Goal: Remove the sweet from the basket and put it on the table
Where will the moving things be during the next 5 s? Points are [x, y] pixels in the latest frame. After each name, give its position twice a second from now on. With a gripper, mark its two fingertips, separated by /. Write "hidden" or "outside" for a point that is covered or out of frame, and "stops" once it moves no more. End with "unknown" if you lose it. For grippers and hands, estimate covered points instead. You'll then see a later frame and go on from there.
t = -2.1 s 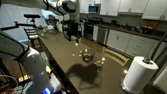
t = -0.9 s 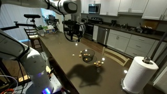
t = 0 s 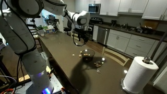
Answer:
gripper: [84, 44]/[80, 42] [87, 45]/[84, 41] [88, 46]/[86, 43] [88, 49]/[87, 45] [87, 48]/[89, 44] [87, 48]/[90, 44] [87, 50]/[91, 47] [85, 53]/[89, 51] [85, 55]/[89, 53] [88, 55]/[90, 52] [87, 57]/[90, 54]

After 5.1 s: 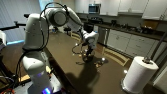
small yellow sweet: [87, 59] [87, 59] [87, 59] [87, 59] [87, 59] [87, 59] hidden hidden [85, 49] [83, 47] [81, 46]
gripper: [87, 57]/[90, 54] [86, 58]/[89, 56] [85, 60]/[88, 57] [85, 61]/[87, 58] [86, 60]/[87, 59] [87, 60]/[87, 60] [87, 59]/[87, 59] [86, 56]/[87, 55] [85, 51]/[86, 50] [83, 47]/[84, 47] [81, 46]/[81, 46]

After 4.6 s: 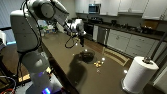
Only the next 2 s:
small yellow sweet: [83, 46] [80, 46] [78, 48] [76, 50] [76, 51]
gripper: [83, 47]/[83, 47] [81, 47]/[81, 46] [77, 49]/[77, 49] [76, 51]/[75, 51] [76, 51]/[75, 50]

